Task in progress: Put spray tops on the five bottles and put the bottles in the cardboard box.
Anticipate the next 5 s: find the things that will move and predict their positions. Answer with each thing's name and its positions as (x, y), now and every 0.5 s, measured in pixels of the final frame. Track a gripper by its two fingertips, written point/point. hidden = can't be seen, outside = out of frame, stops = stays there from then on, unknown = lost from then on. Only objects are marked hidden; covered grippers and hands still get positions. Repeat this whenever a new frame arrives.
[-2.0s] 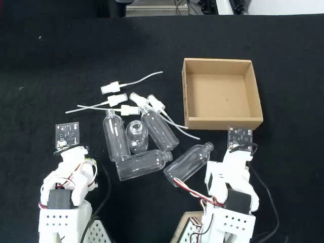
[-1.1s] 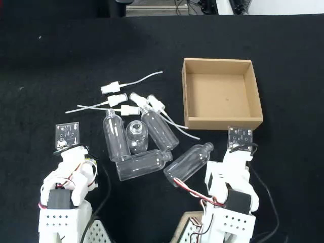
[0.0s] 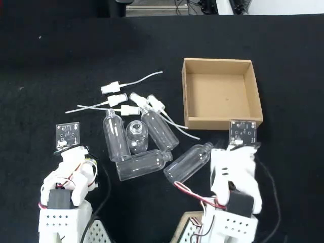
right gripper: (220, 141)/(230, 141) (221, 114)/(235, 111) (163, 117)/(180, 105) (149, 127)/(168, 115) (135, 136)/(156, 124) (130, 138)/(152, 125) (125, 138)/(150, 125) (123, 143)/(147, 128) stops

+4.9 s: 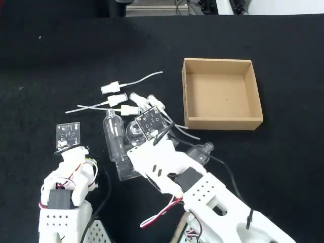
clear plastic bottle: (137, 137) (137, 137) (137, 137) (137, 137) (137, 137) (140, 134) (144, 130) (150, 130) (151, 139) stops
left gripper: (81, 168)/(89, 165) (81, 168)/(89, 165) (81, 168)/(89, 165) (81, 168)/(89, 165) (81, 168)/(89, 165) (81, 168)/(89, 165) (81, 168)/(89, 165) (81, 168)/(89, 165) (70, 142)/(79, 139) (57, 110)/(72, 108) (79, 98)/(93, 96)
right gripper: (124, 141)/(148, 128) (124, 142)/(147, 130) (123, 139)/(145, 129) (123, 139)/(144, 129) (122, 139)/(144, 129) (125, 136)/(148, 125) (129, 131)/(152, 119) (137, 133)/(158, 121) (139, 142)/(160, 130) stops

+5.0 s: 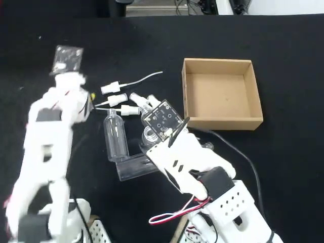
white spray top with tube: (123, 85) (123, 85) (123, 86) (118, 85) (91, 82) (40, 115) (11, 155) (13, 161) (12, 166) (13, 163) (14, 163)
left gripper: (79, 98)/(93, 96) (104, 91)/(114, 78) (109, 93)/(120, 80) (107, 92)/(117, 81) (82, 86)/(88, 78) (31, 113)/(40, 107) (4, 151)/(13, 145) (8, 160)/(18, 154) (8, 164)/(17, 159) (19, 163)/(28, 156) (20, 162)/(30, 154)

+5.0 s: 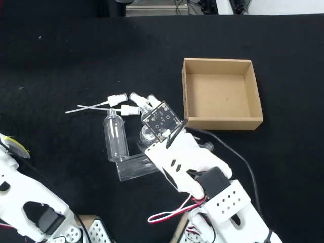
clear plastic bottle: (149, 139) (149, 139) (154, 138) (161, 137) (168, 125) (167, 124) (168, 124) (168, 124) (173, 122) (192, 112) (209, 98)
white spray top with tube: (14, 163) (16, 174) (41, 135) (83, 61) (123, 53) (157, 74) (162, 89) (167, 103) (175, 110) (195, 101) (213, 88)
left gripper: (20, 162)/(30, 154) (11, 166)/(20, 160) (35, 117)/(47, 112) (66, 49)/(92, 46) (105, 41)/(135, 43) (143, 59)/(171, 65) (148, 67)/(176, 76) (153, 75)/(181, 87) (143, 70)/(172, 81) (112, 70)/(141, 73) (96, 93)/(121, 93)
right gripper: (138, 142)/(158, 130) (138, 143)/(158, 130) (140, 141)/(162, 129) (146, 137)/(170, 126) (154, 126)/(178, 117) (154, 125)/(177, 116) (154, 125)/(178, 117) (155, 125)/(178, 117) (160, 122)/(184, 115) (180, 105)/(204, 103) (197, 86)/(222, 87)

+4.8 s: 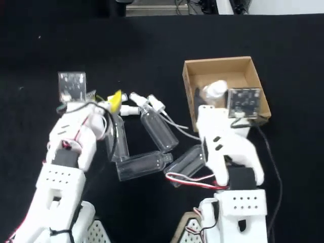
clear plastic bottle: (210, 102) (207, 91) (205, 81) (202, 73) stops
white spray top with tube: (215, 92) (211, 81) (208, 69) (205, 59) (204, 57) (208, 58) stops
left gripper: (96, 91)/(120, 90) (97, 97)/(121, 97) (99, 104)/(122, 105) (101, 109)/(123, 110) stops
right gripper: (197, 90)/(223, 91) (195, 81)/(220, 82) (193, 72)/(217, 72) (192, 65)/(215, 64) (191, 65)/(214, 64) (189, 68)/(216, 67) (188, 68)/(217, 68) (188, 70)/(217, 69) (232, 76)/(255, 79) (258, 96)/(275, 101) (263, 101)/(276, 107)

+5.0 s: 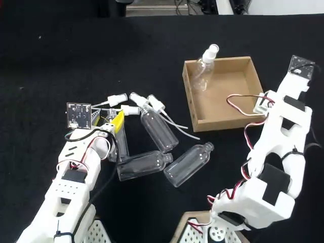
clear plastic bottle: (159, 130) (159, 130) (159, 130) (159, 130) (159, 130) (159, 130) (159, 130) (157, 132) (159, 125) (206, 125) (286, 153)
left gripper: (101, 109)/(123, 110) (101, 109)/(123, 110) (101, 109)/(123, 110) (101, 109)/(123, 110) (87, 109)/(109, 107) (70, 110)/(91, 103) (67, 110)/(88, 103) stops
right gripper: (263, 101)/(276, 107) (263, 100)/(277, 106) (263, 99)/(277, 104) (246, 98)/(263, 101) (209, 108)/(229, 105) (157, 121)/(177, 112) (142, 129)/(164, 116) (143, 134)/(164, 122) (148, 128)/(168, 117) (195, 123)/(216, 120) (278, 143)/(296, 156)

